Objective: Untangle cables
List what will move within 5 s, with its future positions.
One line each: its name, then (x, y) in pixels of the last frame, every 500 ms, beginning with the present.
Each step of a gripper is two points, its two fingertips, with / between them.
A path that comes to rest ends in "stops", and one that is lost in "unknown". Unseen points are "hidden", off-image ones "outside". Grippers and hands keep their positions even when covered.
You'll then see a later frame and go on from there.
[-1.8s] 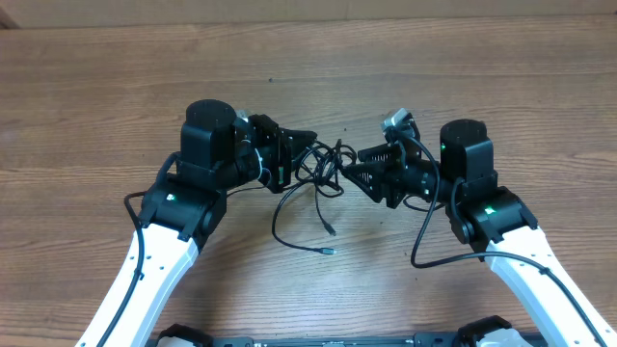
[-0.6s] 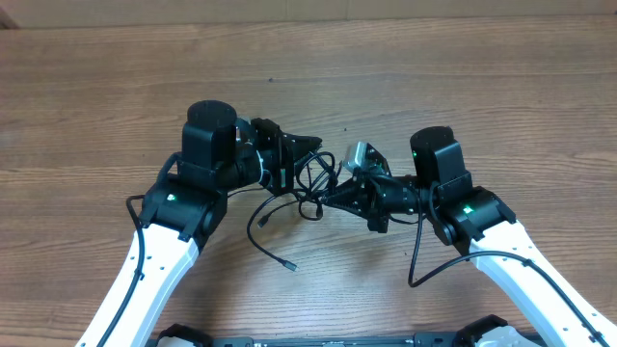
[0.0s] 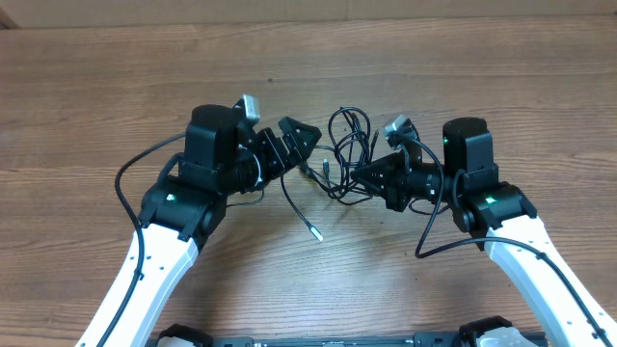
tangled black cables: (337, 164) (345, 156) (342, 154) (344, 152) (346, 150) (347, 148) (344, 144) (341, 141) (340, 144) (338, 144) (337, 150)
robot's left gripper: (287, 156)/(319, 132) (287, 159)/(326, 155) (279, 141)/(324, 153) (273, 156)/(318, 172) (268, 174)/(314, 186) (269, 172)/(315, 184) (270, 165)/(317, 179) (271, 164)/(309, 174) (266, 162)/(314, 176) (281, 161)/(314, 171) (299, 166)/(300, 166)
robot's right gripper: (354, 173)/(354, 173) (354, 166)/(354, 166) (350, 169)/(350, 169) (351, 167)/(351, 167) (353, 158)/(353, 158) (352, 145)/(352, 145) (348, 146)/(348, 146) (343, 140)/(343, 140) stops

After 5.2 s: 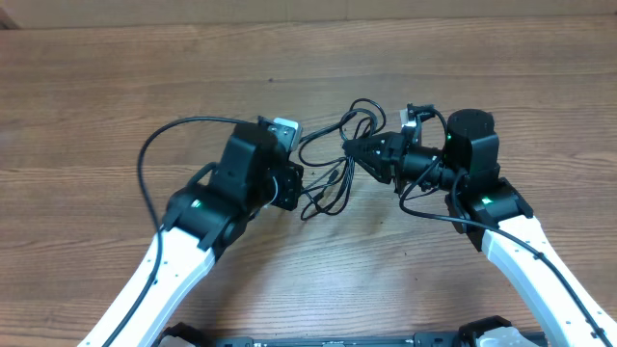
tangled black cables: (336, 154) (347, 166) (342, 169) (339, 147) (326, 159) (322, 166) (319, 165) (316, 162) (315, 162) (314, 162) (317, 170)
robot's left gripper: (297, 168)/(297, 168) (276, 170)/(276, 170) (227, 171)/(254, 175) (207, 169)/(266, 175) (219, 161)/(275, 170) (253, 140)/(306, 157) (263, 145)/(312, 155) (276, 151)/(320, 165) (282, 152)/(327, 170) (280, 162)/(318, 175) (298, 156)/(318, 162)
robot's right gripper: (346, 148)/(346, 148) (364, 154)/(364, 154) (370, 154)/(370, 154) (352, 135)/(352, 135) (336, 172)/(336, 172) (337, 182)/(337, 182) (337, 189)/(337, 189) (337, 187)/(337, 187) (338, 187)/(338, 187) (338, 186)/(338, 186) (338, 195)/(338, 195)

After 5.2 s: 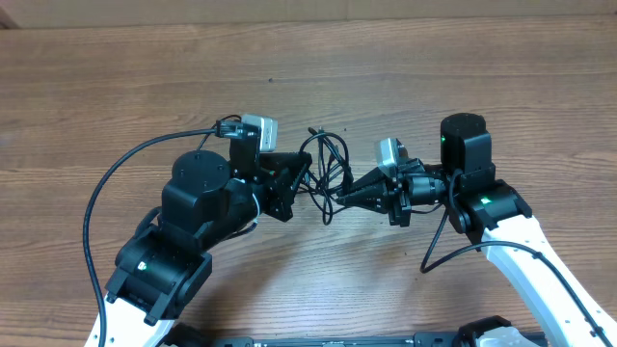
tangled black cables: (318, 173) (322, 181) (326, 191) (324, 183) (316, 172) (316, 174) (316, 178) (311, 185) (305, 190) (304, 191) (307, 180)
robot's left gripper: (309, 157)/(309, 157) (313, 139)/(314, 139) (275, 129)/(275, 129) (240, 144)/(261, 146) (263, 165)/(300, 151) (307, 160)/(315, 153) (311, 156)/(311, 156) (261, 141)/(261, 141) (236, 145)/(236, 144) (220, 165)/(236, 137) (247, 182)/(270, 158)
robot's right gripper: (338, 196)/(338, 196) (343, 202)/(343, 202) (348, 204)/(348, 204) (346, 198)/(346, 198) (337, 183)/(337, 183) (337, 189)/(337, 189) (337, 188)/(337, 188) (338, 195)/(338, 195) (338, 194)/(338, 194) (338, 193)/(338, 193) (336, 180)/(336, 180)

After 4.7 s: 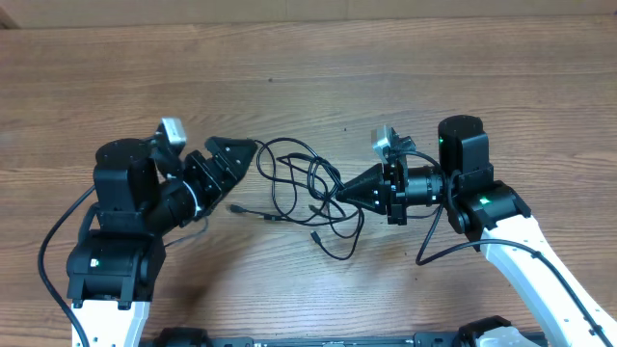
tangled black cables: (306, 191) (308, 173) (310, 171) (315, 170) (317, 170) (317, 170) (315, 169) (310, 169) (305, 172) (303, 173) (295, 172)
robot's left gripper: (232, 171)/(254, 144) (256, 186)/(277, 160) (282, 189)/(299, 162) (296, 165)/(308, 137) (300, 158)/(305, 143) (308, 157)/(312, 145) (310, 148)/(310, 148) (271, 130)/(271, 130) (253, 124)/(253, 123) (244, 124)/(243, 124) (226, 107)/(226, 107)
robot's right gripper: (338, 193)/(338, 193) (336, 174)/(336, 174) stops

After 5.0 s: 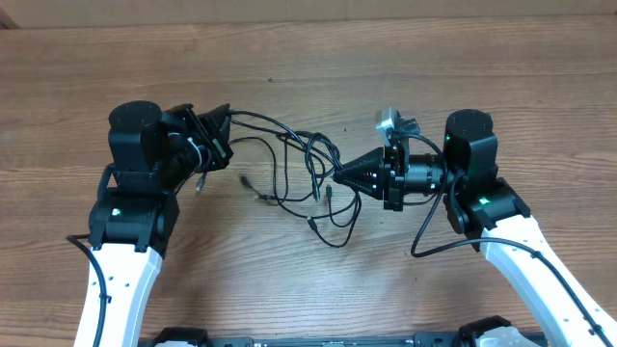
tangled black cables: (295, 172) (291, 173) (279, 176) (261, 177) (252, 159) (256, 147) (270, 147) (270, 147) (270, 147) (276, 151) (295, 165)
robot's left gripper: (226, 107)/(226, 107) (210, 104)/(210, 104) (201, 104)/(201, 103) (171, 101)/(171, 101) (188, 67)/(188, 66) (246, 42)/(246, 42) (267, 39)/(267, 38) (268, 39)/(268, 39) (269, 40)/(269, 40) (288, 46)/(288, 46) (327, 59)/(326, 59)
robot's right gripper: (336, 173)/(337, 173) (335, 175)/(335, 175) (335, 174)/(335, 174) (336, 176)/(336, 176) (336, 176)/(337, 170) (334, 186)/(338, 150) (334, 186)/(340, 153) (311, 191)/(319, 163) (305, 186)/(316, 158) (302, 184)/(310, 153) (304, 171)/(306, 163)

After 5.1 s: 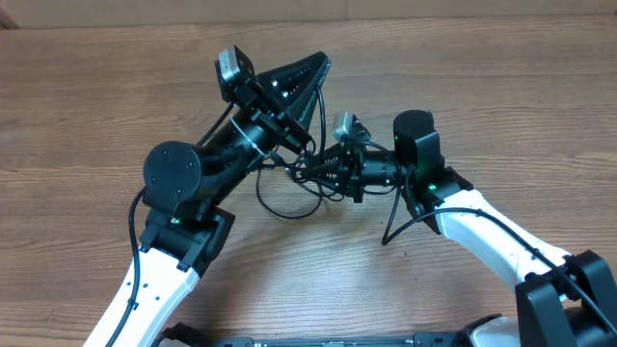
tangled black cables: (299, 168) (290, 162) (281, 162) (285, 167) (288, 172) (288, 188) (284, 200) (288, 202) (289, 201) (294, 197) (291, 192)
robot's left gripper: (326, 57)/(325, 57) (268, 15)/(268, 15) (197, 28)/(195, 26) (218, 118)/(202, 72) (223, 147)/(245, 104) (209, 134)/(253, 106) (241, 142)/(276, 121) (272, 162)/(287, 136) (281, 169)/(293, 143) (294, 147)/(295, 147) (257, 123)/(259, 114)
robot's right gripper: (304, 172)/(306, 165) (307, 177)/(307, 175) (308, 180)/(308, 179) (308, 180)/(308, 179) (308, 180)/(308, 179) (306, 199)/(306, 199) (312, 212)/(312, 212) (312, 212)/(312, 212) (312, 213)/(312, 212) (313, 213)/(312, 212) (317, 209)/(316, 207)

